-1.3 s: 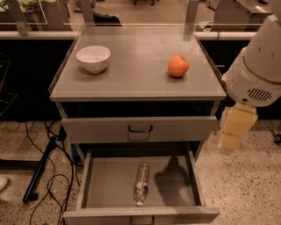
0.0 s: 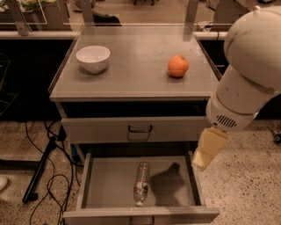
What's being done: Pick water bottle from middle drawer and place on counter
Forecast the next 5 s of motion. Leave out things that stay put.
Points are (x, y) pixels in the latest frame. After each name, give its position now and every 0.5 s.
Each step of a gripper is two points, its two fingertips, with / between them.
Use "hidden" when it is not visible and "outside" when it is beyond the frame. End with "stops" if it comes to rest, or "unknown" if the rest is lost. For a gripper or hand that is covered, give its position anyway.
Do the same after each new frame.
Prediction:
robot gripper with yellow fingers: (198, 168)/(215, 105) (189, 172)/(210, 112) (181, 177)/(205, 120) (181, 179)/(205, 123) (172, 185)/(197, 133) (162, 191)/(189, 142) (157, 190)/(187, 146) (153, 190)/(185, 150) (148, 194)/(184, 156) (143, 199)/(183, 162) (140, 201)/(184, 167)

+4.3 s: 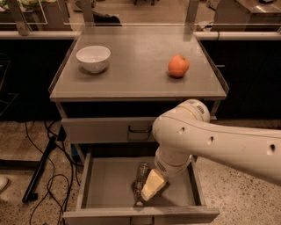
robot gripper with yellow fingers: (144, 198)/(182, 161) (141, 200)/(183, 166) (139, 200)/(183, 170) (136, 198)/(182, 174) (137, 197)/(183, 176) (133, 197)/(179, 181) (130, 196)/(177, 183) (125, 190)/(171, 186) (123, 187)/(168, 187) (121, 186)/(165, 188) (120, 183)/(163, 188)

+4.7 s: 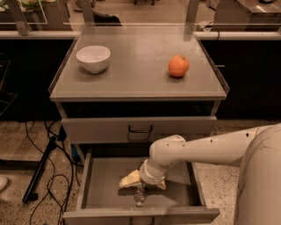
robot gripper with yellow fingers: (121, 185)/(165, 189) (120, 182)/(163, 188) (120, 179)/(161, 187) (121, 177)/(160, 186) (122, 175)/(160, 185) (122, 176)/(160, 186) (123, 179)/(161, 191) (124, 180)/(159, 191) (129, 184)/(153, 191) (133, 186)/(149, 191) (133, 187)/(148, 191)

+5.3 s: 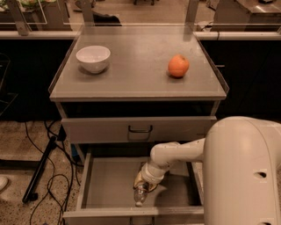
clear plastic water bottle: (143, 184) (148, 181) (154, 182) (160, 184) (166, 186) (169, 185) (177, 184) (174, 177) (173, 171) (175, 171) (177, 165)
robot gripper with yellow fingers: (134, 187)/(149, 191) (140, 183)/(155, 188) (145, 184)/(161, 188) (151, 186)/(168, 191) (157, 189)/(175, 193) (159, 188)/(177, 193) (166, 187)/(184, 192) (164, 181)/(181, 186) (163, 175)/(180, 180) (164, 174)/(180, 178) (166, 169)/(181, 172)

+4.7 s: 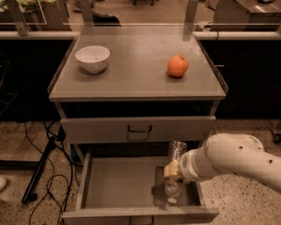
clear plastic water bottle: (176, 171) (177, 162) (178, 157) (179, 154) (178, 146) (178, 134) (178, 125) (179, 118) (178, 104) (176, 87) (171, 66)
robot gripper with yellow fingers: (165, 174)/(180, 178) (166, 166)/(182, 169) (167, 162)/(183, 165) (167, 158)/(183, 161) (166, 150)/(182, 153) (165, 137)/(181, 140) (165, 129)/(181, 132) (166, 122)/(182, 125) (165, 109)/(180, 112) (162, 94)/(178, 97) (159, 73)/(174, 76)

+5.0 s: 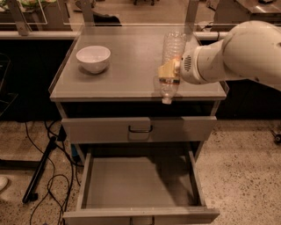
clear plastic water bottle: (171, 66) (170, 58) (167, 50) (163, 42) (161, 37) (153, 38) (151, 40) (146, 45) (141, 51) (143, 53) (143, 56)
robot gripper with yellow fingers: (159, 73)/(174, 76) (158, 66)/(174, 70) (156, 59)/(171, 62) (153, 52)/(168, 55) (151, 46)/(166, 49) (144, 47)/(159, 50) (142, 49)/(157, 52) (138, 54)/(153, 57) (134, 59)/(150, 61) (135, 61)/(151, 62) (136, 63)/(153, 62)

